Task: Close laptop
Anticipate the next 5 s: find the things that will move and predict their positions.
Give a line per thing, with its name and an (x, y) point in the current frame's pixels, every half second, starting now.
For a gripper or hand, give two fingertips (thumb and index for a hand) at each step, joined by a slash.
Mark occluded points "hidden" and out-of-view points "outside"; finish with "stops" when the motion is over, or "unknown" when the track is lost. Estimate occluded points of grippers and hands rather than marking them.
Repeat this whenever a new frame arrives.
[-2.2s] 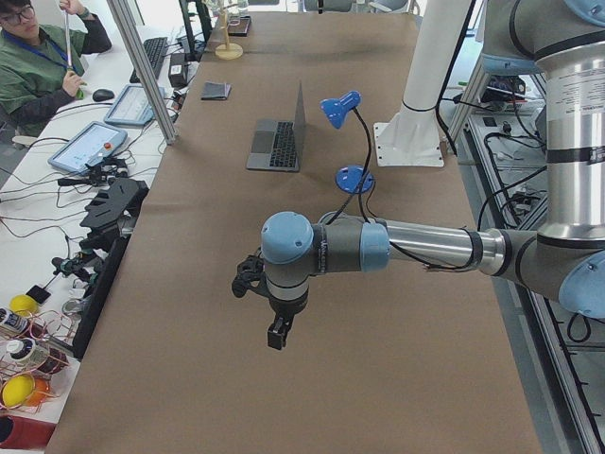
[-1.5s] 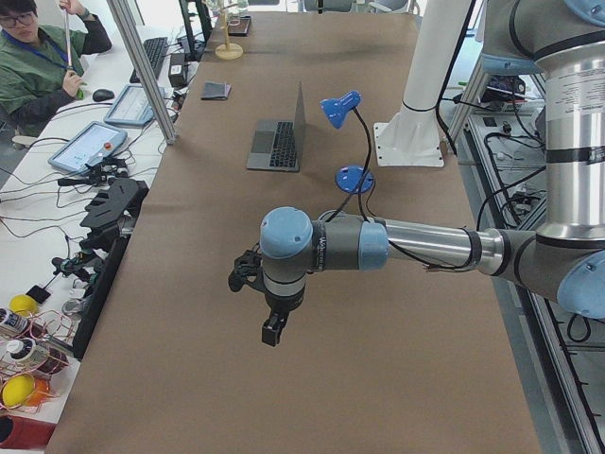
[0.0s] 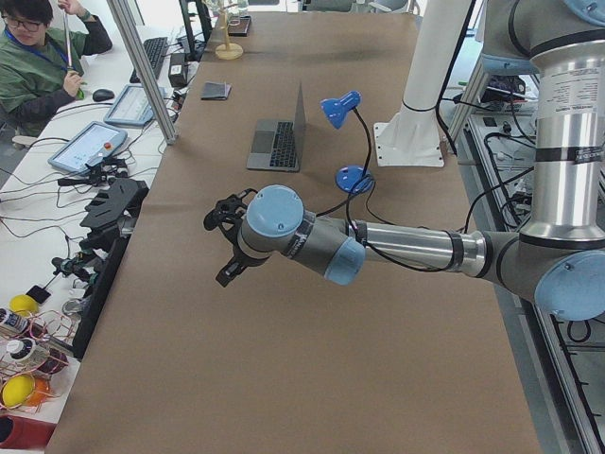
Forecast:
robot's left gripper: (228, 277)/(254, 252) (233, 244)/(256, 218) (252, 201)/(266, 174) (273, 171)/(283, 146) (287, 150)/(293, 128) (298, 139)/(299, 131) (306, 129)/(306, 129) (309, 128)/(309, 128) (306, 129)/(306, 129) (304, 129)/(304, 129) (300, 130)/(300, 130)
robot's right gripper: (306, 16)/(301, 8) (303, 26)/(300, 20) (306, 37)/(305, 32) (317, 42)/(319, 38) (323, 58)/(327, 53) (329, 69)/(331, 67) (327, 76)/(327, 76) (322, 83)/(322, 83) (312, 89)/(312, 89) (305, 93)/(305, 93) (299, 91)/(299, 91)

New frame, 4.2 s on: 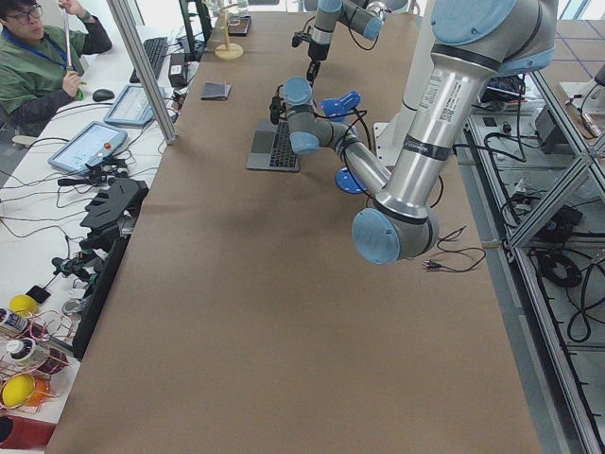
robot's left gripper: (306, 129)/(306, 129) (303, 130)/(303, 130) (296, 131)/(296, 131) (286, 134)/(286, 134) (273, 135)/(273, 135) (264, 139)/(264, 139) (256, 147)/(256, 147) (257, 157)/(257, 157) (258, 159)/(258, 159) (259, 151)/(259, 151) (258, 148)/(259, 144)
robot's right gripper: (309, 91)/(309, 91) (303, 92)/(303, 92) (295, 91)/(295, 91) (287, 98)/(287, 98) (282, 101)/(282, 101) (278, 107)/(278, 107) (274, 114)/(274, 114) (271, 120)/(271, 120) (271, 121)/(271, 121) (268, 113)/(268, 113) (268, 91)/(270, 87)

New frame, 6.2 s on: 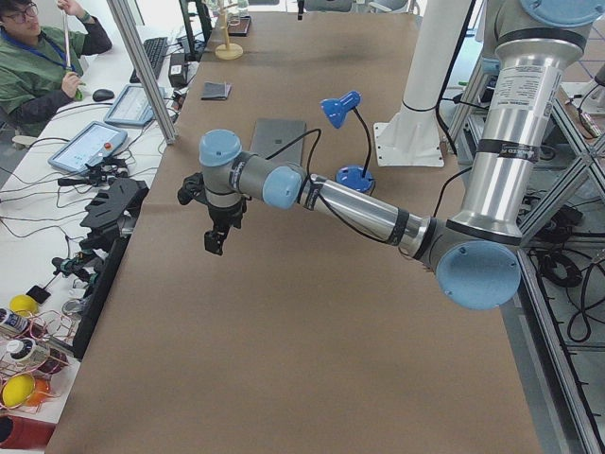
hand on the right: (63, 2)/(59, 4) (63, 2)/(59, 4) (63, 2)/(59, 4) (63, 2)/(59, 4) (64, 2)/(59, 4) (68, 2)/(63, 4) (79, 2)/(74, 3) (81, 2)/(76, 3) (74, 2)/(69, 3) (68, 2)/(64, 3) (66, 2)/(61, 4)
robot's left gripper: (219, 255)/(236, 230) (221, 316)/(239, 286) (235, 338)/(252, 307) (235, 338)/(252, 306) (244, 334)/(261, 302) (252, 333)/(268, 301) stops
robot's right gripper: (302, 24)/(302, 16) (318, 8)/outside (323, 12)/(322, 3) (323, 12)/(322, 3) (322, 12)/(321, 4) (323, 14)/(323, 6) (325, 14)/(324, 7) stops

